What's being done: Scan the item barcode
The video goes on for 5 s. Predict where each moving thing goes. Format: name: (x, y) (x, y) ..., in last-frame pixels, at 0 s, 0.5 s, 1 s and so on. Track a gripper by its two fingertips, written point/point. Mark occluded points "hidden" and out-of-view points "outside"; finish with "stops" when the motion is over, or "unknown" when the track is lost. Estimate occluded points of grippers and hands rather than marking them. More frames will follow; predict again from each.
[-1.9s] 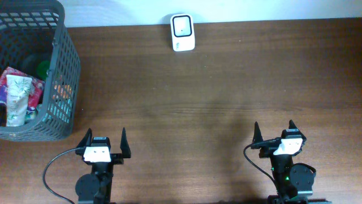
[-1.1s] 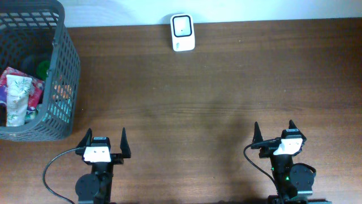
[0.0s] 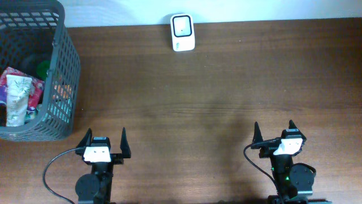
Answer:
white tube with gold cap: (18, 100) hidden hidden (18, 100) hidden (22, 103) (61, 88) (127, 63) (179, 92) (189, 97) (190, 92)
robot's left gripper: (90, 131)/(121, 129) (58, 113)/(103, 122) outside/(32, 36) outside/(20, 89) (6, 107)/(33, 101) (20, 104)/(20, 104) outside (111, 41)/(111, 41) (180, 87)/(180, 87) (163, 77)/(189, 80) (183, 103)/(186, 104)

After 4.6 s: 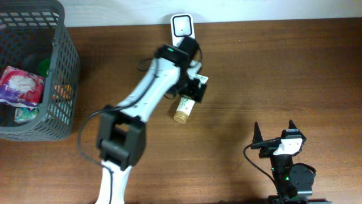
white tube with gold cap: (190, 97) (190, 91) (194, 80) stops
teal soft packet: hidden hidden hidden hidden hidden hidden hidden (177, 83) (179, 92) (176, 92) (175, 92)
robot's left gripper: (176, 93)/(200, 100) (187, 100)/(189, 100) (191, 57)/(209, 54) outside/(19, 41) (48, 123)/(63, 107) (30, 101)/(31, 99) (85, 12)/(86, 10) (185, 84)/(187, 85) (71, 21)/(104, 12) outside/(16, 33) outside/(13, 29)

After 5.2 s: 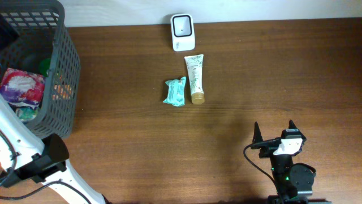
teal soft packet: (175, 92) (175, 92) (175, 92) (175, 92) (175, 92) (186, 94) stops
red and purple package: (22, 88) (22, 88) (22, 88) (5, 33) (110, 58) (160, 80) (164, 82) stops
teal tissue pack: (25, 115) hidden hidden (24, 116) (24, 116) (24, 116) (24, 116) (24, 116) hidden (102, 31) hidden
robot's left gripper: outside/(12, 28) (2, 67)/(21, 50) (16, 106)/(27, 88) outside (130, 42)/(130, 42) (161, 79)/(164, 78) (23, 42)/(51, 22) (8, 109)/(25, 87) (29, 116)/(29, 116) (44, 27)/(44, 27) (233, 61)/(235, 61)

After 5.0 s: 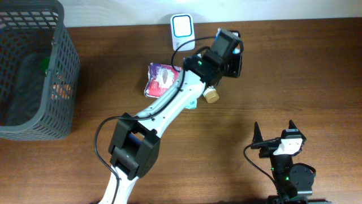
orange tissue pack: (62, 92) (62, 92) (62, 92) (45, 76) (27, 61) (108, 43) (236, 87) (233, 95) stops
jar with green lid: (49, 66) (49, 66) (49, 66) (49, 65) (50, 64) hidden (50, 64) (50, 64) (50, 64) hidden (38, 77)
robot's left gripper: (233, 61)/(235, 61) (190, 60)/(214, 59) (3, 75)/(27, 53) (56, 103)/(65, 85) (51, 88)/(51, 88) (124, 33)/(124, 33) (234, 93)/(236, 93) (101, 2)/outside (8, 59)/(35, 45) (41, 64)/(66, 55) (20, 77)/(43, 64)

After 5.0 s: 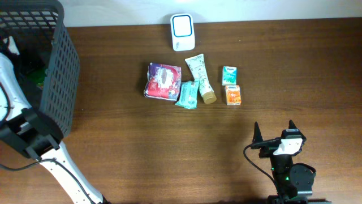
jar with green lid: (38, 77) (38, 77) (83, 70) (128, 63) (143, 62) (138, 65) (136, 67) stops
robot's left gripper: (20, 77)/(43, 64) (32, 87)/(53, 74) outside/(17, 39) (129, 32)/(148, 32) (123, 65)/(143, 64) (102, 24)/(138, 20) (108, 80)/(141, 78) stops
robot's right gripper: (257, 124)/(287, 122) (257, 124)/(287, 122) (257, 124)/(287, 122) (257, 124)/(287, 122) (257, 124)/(287, 122) (257, 124)/(287, 122) (257, 124)/(287, 122) (244, 145)/(263, 120) (229, 79)/(245, 78) (223, 95)/(233, 93) (233, 88)/(234, 88)

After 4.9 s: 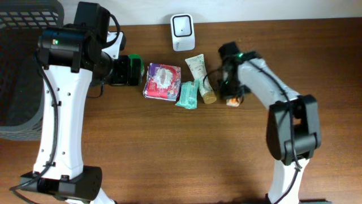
teal tissue pack: hidden (229, 76) (229, 76) (229, 76) (229, 76) (229, 76) (229, 76) (229, 76) (229, 76) (230, 77) (235, 82)
orange tissue pack: (233, 97) (259, 104) (258, 105) hidden hidden hidden (326, 60) (340, 76) (353, 92) stops
robot's right gripper: (230, 97)/(230, 97) (264, 103)/(269, 107) (260, 108)/(262, 109) (240, 98)/(240, 98) (188, 19)/(188, 19) (202, 25)/(202, 25) (343, 67)/(343, 67) (347, 67)/(356, 89) (223, 60)/(243, 63) (229, 77)/(237, 78) (232, 82)/(232, 82)

